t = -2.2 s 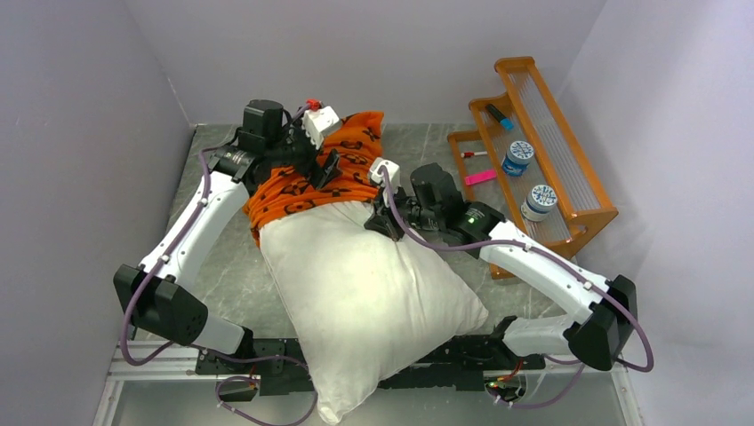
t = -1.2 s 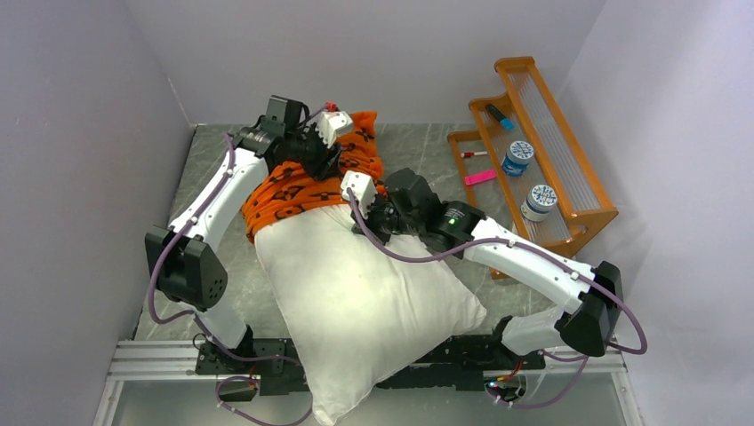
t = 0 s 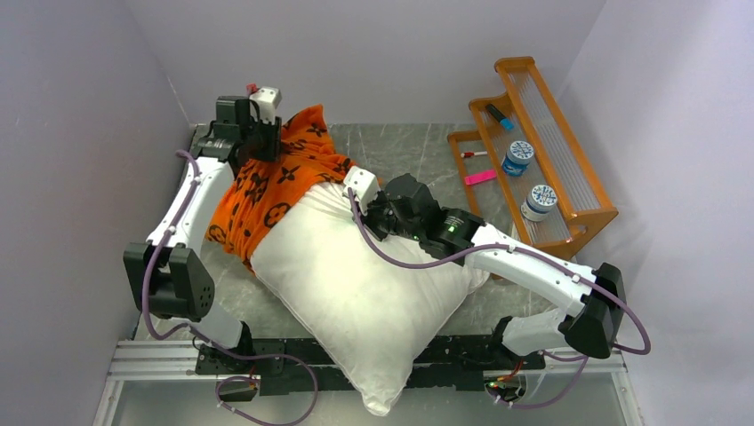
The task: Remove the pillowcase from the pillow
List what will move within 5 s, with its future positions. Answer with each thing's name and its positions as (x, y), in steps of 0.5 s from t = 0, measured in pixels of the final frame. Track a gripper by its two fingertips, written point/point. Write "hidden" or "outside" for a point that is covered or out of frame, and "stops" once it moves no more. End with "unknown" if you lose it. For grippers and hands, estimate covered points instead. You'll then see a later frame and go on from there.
orange patterned pillowcase: (280, 186) (278, 186) (279, 188) (279, 189) (279, 190) (276, 190) (260, 198) (255, 200) (250, 201) (249, 201) (256, 202)
robot's left gripper: (269, 146)/(280, 148) (274, 124)/(305, 139) (327, 154)/(350, 181) (313, 156)/(336, 182) (300, 142)/(325, 159) (297, 146)/(301, 147) (262, 152)/(265, 152) (267, 156)/(270, 155) (252, 156)/(264, 155) (243, 160)/(265, 159) (239, 157)/(264, 156)
robot's right gripper: (355, 217)/(355, 217) (358, 222)/(358, 221) (356, 222)/(357, 221) (356, 222)/(357, 221) (360, 221)/(360, 220) (365, 220)/(365, 219) (368, 222)/(369, 221) (364, 221)/(368, 216) (327, 220)/(344, 189) (280, 252)/(290, 213) (293, 244)/(301, 218)

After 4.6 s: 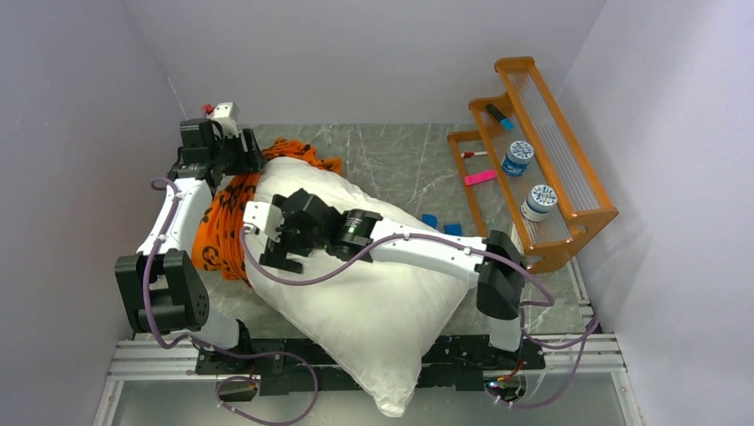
white pillow: (348, 266) (359, 259) (371, 252) stops
orange patterned pillowcase: (249, 201) (259, 202) (270, 202) (270, 201) (269, 201) (273, 195) (272, 192) (270, 192) (273, 193) (277, 194) (281, 193)
robot's left gripper: (242, 160)/(265, 159) (237, 156)/(263, 155) (254, 153)/(287, 158) (237, 189)/(268, 191) (253, 210)/(269, 210) (238, 192)/(239, 192) (210, 180)/(214, 180) (195, 169)/(228, 162) (237, 197)/(273, 201) (242, 211)/(271, 214) (237, 200)/(238, 200)
robot's right gripper: (278, 258)/(286, 220) (304, 230)/(309, 216) (336, 200)/(336, 199) (337, 199)/(337, 198) (338, 202)/(338, 201) (343, 202)/(344, 202) stops

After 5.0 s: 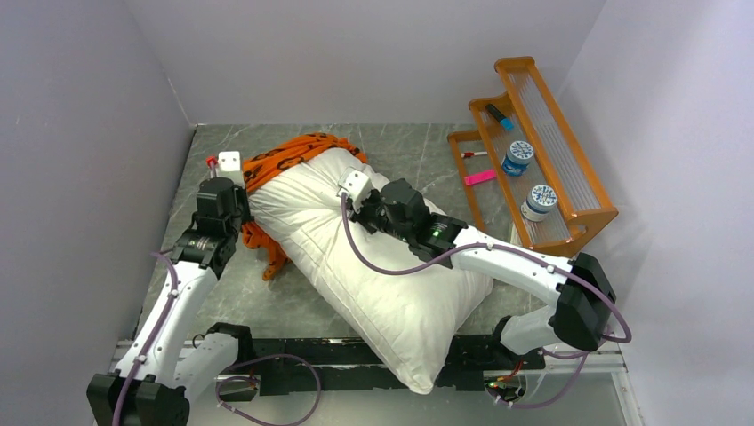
white pillow: (376, 255) (376, 262) (376, 260) (379, 257) (387, 247) (394, 244) (398, 246) stops
orange patterned pillowcase: (282, 193) (290, 192) (291, 193) (292, 194) (293, 196) (296, 201) (299, 205) stops
robot's left gripper: (237, 199)/(238, 199) (254, 200)/(254, 200) (262, 196)/(263, 196) (266, 197)/(266, 197) (263, 191)/(264, 191) (245, 191)/(245, 191) (242, 205)/(254, 201) (250, 229)/(277, 221) (211, 191)/(244, 182) (257, 157)/(286, 157) (298, 164)/(320, 167)
robot's right gripper: (349, 204)/(349, 204) (327, 226)/(336, 209) (278, 270)/(292, 230) (299, 250)/(307, 235) (329, 229)/(330, 228) (350, 233)/(351, 232) (355, 239)/(356, 238) (354, 230)/(355, 229) (354, 241)/(355, 240) (352, 251)/(353, 250) (352, 253)/(352, 252)

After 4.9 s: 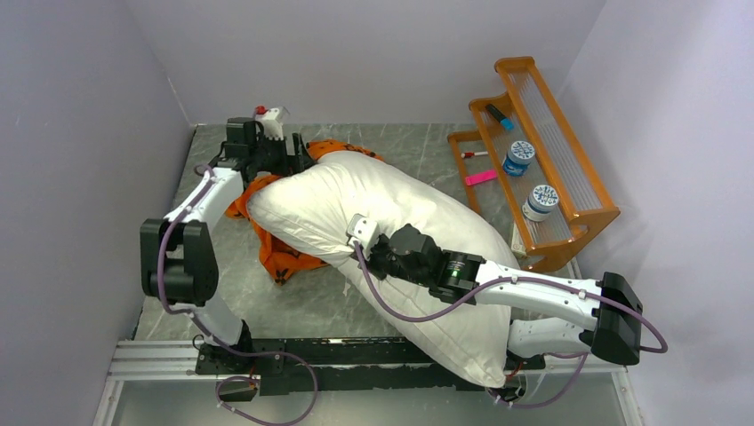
white pillow: (398, 248) (398, 251) (399, 249) (400, 245) (399, 240) (391, 236) (382, 227) (378, 212) (368, 209) (347, 220) (326, 227)
orange patterned pillowcase: (295, 207) (297, 207) (293, 207) (273, 217) (260, 222) (255, 222) (249, 221) (241, 217) (240, 221) (242, 228) (240, 229)
robot's left gripper: (295, 164)/(318, 167) (293, 179)/(315, 179) (277, 190)/(284, 190) (242, 198)/(243, 198) (201, 202)/(201, 202) (202, 208)/(203, 208) (203, 207)/(203, 207) (173, 188)/(174, 188) (177, 172)/(178, 171) (210, 196)/(221, 194) (223, 194)/(249, 190)
robot's right gripper: (352, 252)/(353, 252) (352, 253)/(353, 252) (356, 247)/(357, 246) (364, 228)/(365, 227) (370, 216)/(371, 215) (370, 202)/(371, 201) (366, 189)/(366, 188) (370, 144)/(371, 143) (366, 134)/(367, 134) (306, 156)/(307, 155) (285, 175)/(304, 155)

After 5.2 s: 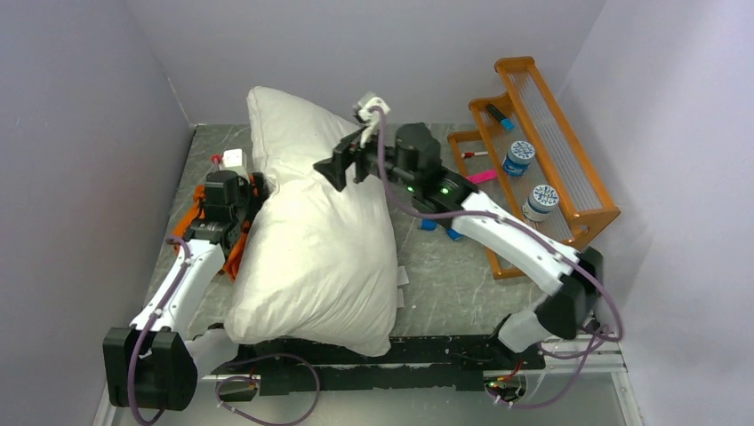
white pillow: (318, 228) (320, 229) (318, 229) (310, 231) (333, 224) (347, 220) stops
robot's left gripper: (240, 202)/(267, 198) (259, 214)/(287, 207) (228, 216)/(262, 209) (209, 213)/(247, 205) (243, 210)/(277, 206) (267, 208)/(298, 206) (206, 196)/(248, 193) (154, 212)/(202, 202) (183, 227)/(226, 217) (190, 222)/(231, 212) (191, 221)/(232, 211)
robot's right gripper: (315, 164)/(339, 141) (367, 184)/(397, 165) (377, 208)/(409, 198) (355, 226)/(367, 226) (376, 196)/(377, 196) (398, 181)/(407, 180) (444, 172)/(478, 170) (496, 204)/(535, 208) (497, 211)/(537, 215) stops

